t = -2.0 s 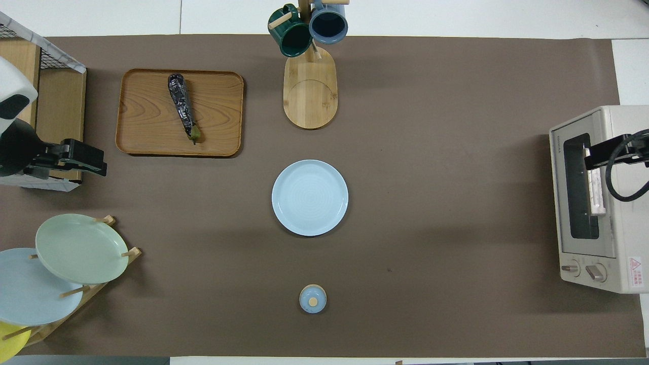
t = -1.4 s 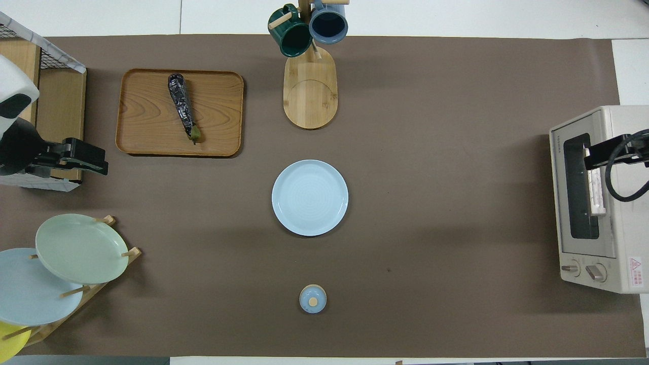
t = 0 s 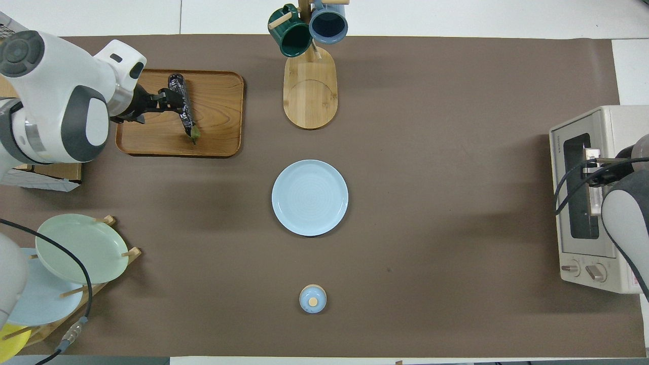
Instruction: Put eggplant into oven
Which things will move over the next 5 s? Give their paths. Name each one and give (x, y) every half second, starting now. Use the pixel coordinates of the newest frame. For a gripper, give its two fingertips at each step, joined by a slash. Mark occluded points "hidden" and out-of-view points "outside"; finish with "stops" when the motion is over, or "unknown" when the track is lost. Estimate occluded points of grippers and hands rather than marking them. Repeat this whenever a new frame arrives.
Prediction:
dark purple eggplant: (184, 107) (184, 107) (184, 107) (182, 107) (194, 119) (243, 158) (300, 198) (306, 210) stops
oven door with glass window: (583, 185) (583, 185) (582, 185) (559, 185) (533, 189) (527, 191) stops
robot's left gripper: (179, 108)/(144, 118) (196, 107)/(166, 117) (194, 114)/(168, 120) (187, 115)/(178, 117) (186, 117)/(175, 119) (255, 169)/(243, 171) (313, 215)/(302, 216) (316, 211)/(286, 214) (222, 162)/(179, 166) (137, 143)/(90, 146) (106, 167)/(52, 170)
robot's right gripper: (595, 182)/(594, 182) (593, 185)/(593, 185) (590, 185)/(589, 185) (542, 181)/(541, 181) (492, 179)/(492, 179) (481, 178)/(481, 178) (452, 176)/(445, 176) (453, 174)/(433, 174) (392, 179)/(367, 179) (279, 204)/(259, 205) (289, 199)/(271, 200)

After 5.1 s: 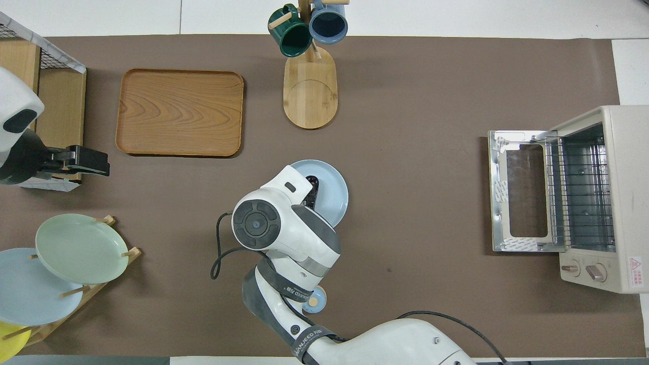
dark purple eggplant: (308, 211) (306, 211) (350, 191) (408, 165) (491, 155) hidden hidden hidden hidden hidden hidden
light blue plate: (309, 198) (309, 198) (356, 180) (416, 156) (522, 164) hidden hidden hidden hidden hidden hidden
robot's left gripper: (102, 168)/(47, 171) (100, 164)/(43, 166) (103, 154)/(49, 157) (104, 160)/(49, 163) stops
robot's right gripper: (288, 200)/(271, 202) (282, 212)/(271, 213) (296, 207)/(295, 207) (373, 165)/(372, 166) (473, 166)/(472, 166) (514, 174)/(513, 174) (543, 183)/(542, 183) (548, 190)/(546, 190) (549, 190)/(537, 192) (516, 182)/(513, 182) (475, 183)/(475, 183)

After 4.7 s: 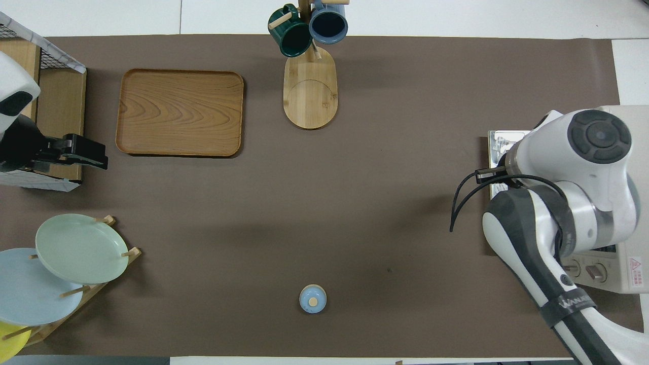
light blue plate: hidden (587, 191) (587, 191) (587, 191) (587, 191) hidden (604, 191) stops
oven door with glass window: (527, 191) (527, 191) (527, 191) (527, 191) (529, 190) (550, 186) (572, 185) (583, 185) stops
robot's right gripper: (497, 179)/(496, 179) (474, 184)/(474, 184) (479, 191)/(479, 191) (482, 193)/(481, 193) (487, 193)/(487, 193) (528, 186)/(527, 186) (586, 183)/(586, 184) (618, 168)/(617, 169) (600, 173)/(572, 178) (609, 164)/(554, 172) (615, 165)/(559, 169)

